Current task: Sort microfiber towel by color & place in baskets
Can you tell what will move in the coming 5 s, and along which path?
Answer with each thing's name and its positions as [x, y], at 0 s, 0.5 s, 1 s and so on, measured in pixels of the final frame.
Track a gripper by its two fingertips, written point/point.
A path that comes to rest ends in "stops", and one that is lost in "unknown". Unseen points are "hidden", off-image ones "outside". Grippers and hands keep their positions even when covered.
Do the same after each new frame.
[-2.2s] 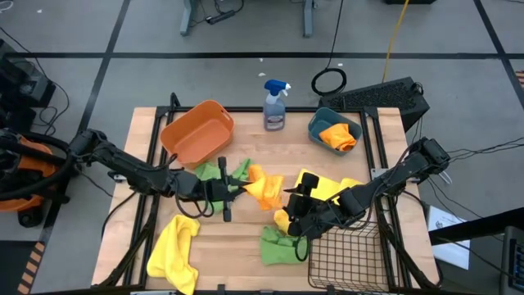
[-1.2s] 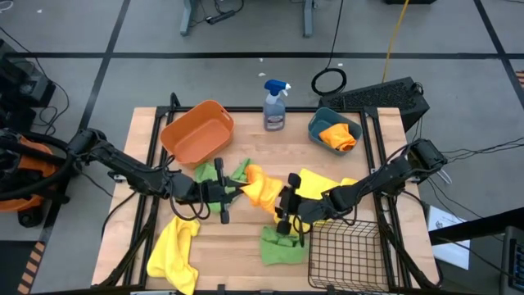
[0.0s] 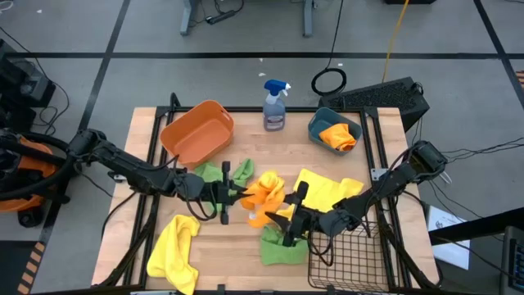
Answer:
orange microfiber towel: [264, 197] [255, 198] [257, 199] [263, 194] [282, 175] [304, 146] [322, 123] [326, 124] [330, 125] [331, 127] [333, 128]
orange microfiber towel: [337, 137] [337, 137] [337, 137] [337, 137] [337, 137] [338, 137] [339, 137] [341, 138] [344, 139] stops
robot's left gripper: [254, 192]/[254, 193] [255, 205]/[254, 206] [256, 205]/[255, 207] [255, 194]/[252, 210] [247, 187]/[245, 205] stops
robot's right gripper: [265, 211]/[269, 197] [256, 214]/[257, 192] [256, 204]/[256, 201] [261, 197]/[261, 197] [291, 162]/[291, 162] [324, 119]/[324, 119] [323, 121]/[324, 121] [325, 126]/[328, 124] [330, 128]/[338, 122] [334, 126]/[336, 125] [334, 135]/[335, 135]

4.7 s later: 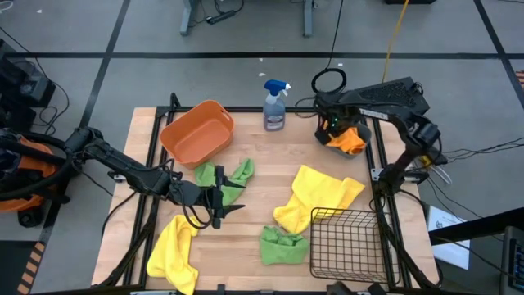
green microfiber towel: [224, 181] [224, 181] [224, 181] [224, 181] [224, 181] [224, 181] [224, 181] [224, 181] [225, 181] [231, 181] [237, 181]
robot's left gripper: [246, 188]/[245, 205] [246, 188]/[245, 205] [246, 188]/[245, 205] [245, 189]/[243, 206] [244, 189]/[243, 206] [244, 190]/[243, 207] [245, 190]/[243, 207] [249, 195]/[248, 211] [231, 179]/[236, 193] [228, 177]/[236, 187] [233, 189]/[237, 194]
robot's right gripper: [335, 134]/[336, 133] [335, 132]/[338, 130] [340, 121]/[343, 119] [343, 129]/[346, 127] [337, 162]/[343, 156] [335, 193]/[337, 188] [328, 209]/[329, 205] [324, 209]/[326, 205] [314, 204]/[315, 200] [310, 202]/[310, 197] [304, 198]/[305, 193]

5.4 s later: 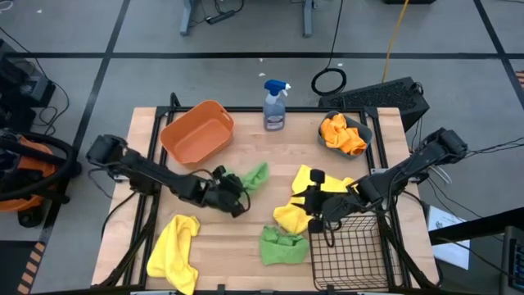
green microfiber towel: [242, 181] [249, 181] [251, 184] [249, 190] [249, 196] [258, 206] [263, 214] [267, 217] [268, 222] [267, 220] [264, 210]
robot's left gripper: [244, 186]/[245, 187] [251, 181]/[252, 182] [257, 188]/[257, 190] [257, 197]/[257, 200] [249, 202]/[249, 217] [240, 206]/[241, 221] [254, 203]/[255, 226] [265, 197]/[265, 221] [275, 212]/[269, 231] [270, 217]/[270, 219] [263, 208]/[263, 209]
robot's right gripper: [292, 203]/[292, 197] [265, 209]/[267, 194] [244, 196]/[251, 176] [238, 193]/[244, 181] [245, 193]/[245, 192] [256, 205]/[256, 203] [261, 209]/[262, 208] [263, 214]/[264, 212] [263, 221]/[263, 218] [265, 218]/[266, 211] [270, 221]/[272, 206]

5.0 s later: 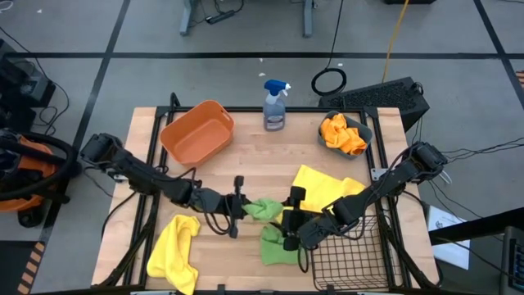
green microfiber towel: [264, 210] [234, 164] [207, 131] [200, 136] [197, 143] [196, 144] stops
robot's left gripper: [263, 208]/[263, 209] [234, 162]/[235, 163] [201, 137]/[202, 138] [192, 138]/[197, 142] [188, 140]/[200, 149] [188, 136]/[200, 146] [213, 149]/[224, 162] [230, 165]/[238, 180] [240, 165]/[247, 181] [247, 180]/[250, 197] [247, 182]/[249, 199]
robot's right gripper: [270, 221]/[272, 206] [271, 220]/[274, 205] [271, 219]/[273, 203] [271, 218]/[274, 203] [271, 219]/[274, 203] [271, 219]/[273, 203] [271, 234]/[270, 218] [274, 238]/[274, 222] [274, 242]/[274, 225] [277, 244]/[276, 225] [280, 247]/[280, 229]

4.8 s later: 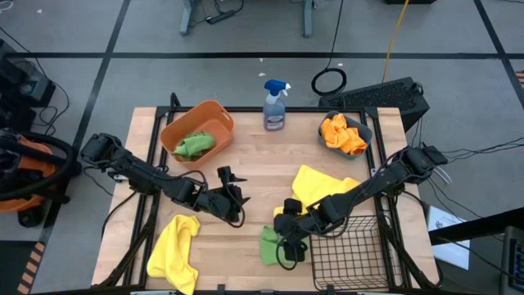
green microfiber towel: [283, 246] [283, 246] [283, 246] [274, 233] [259, 212] [247, 198] [248, 189] [248, 184] [248, 186] [249, 185] [248, 174]
robot's left gripper: [247, 181]/[249, 198] [247, 183]/[249, 200] [247, 184]/[248, 201] [242, 185]/[243, 202] [233, 183]/[237, 200] [233, 193]/[235, 212] [227, 209]/[228, 229] [238, 195]/[242, 217] [242, 177]/[250, 199] [248, 190]/[248, 194] [244, 181]/[245, 183]
robot's right gripper: [278, 245]/[278, 226] [280, 252]/[281, 234] [279, 250]/[279, 241] [273, 241]/[273, 240] [266, 209]/[266, 208] [247, 205]/[247, 203] [251, 190]/[251, 189] [250, 190]/[251, 189] [245, 193]/[245, 192] [245, 198]/[245, 193] [249, 192]/[250, 176]

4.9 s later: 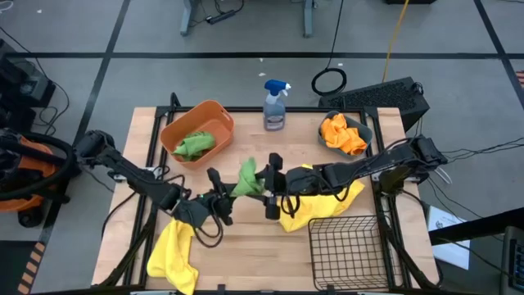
green microfiber towel: [248, 179] [250, 157] [236, 134] [211, 119] [205, 121] [211, 126] stops
robot's left gripper: [245, 186]/[246, 188] [245, 161]/[246, 163] [230, 134]/[231, 136] [200, 112]/[201, 114] [201, 119]/[202, 121] [200, 123]/[208, 134] [198, 126]/[206, 138] [195, 131]/[203, 143] [200, 135]/[207, 148] [209, 144]/[216, 157] [212, 150]/[218, 164]
robot's right gripper: [246, 194]/[248, 178] [260, 175]/[263, 159] [269, 156]/[274, 141] [268, 164]/[273, 149] [268, 169]/[273, 154] [269, 174]/[273, 159] [273, 172]/[275, 157] [276, 162]/[280, 148] [285, 174]/[291, 161] [287, 192]/[296, 179] [298, 202]/[309, 191]

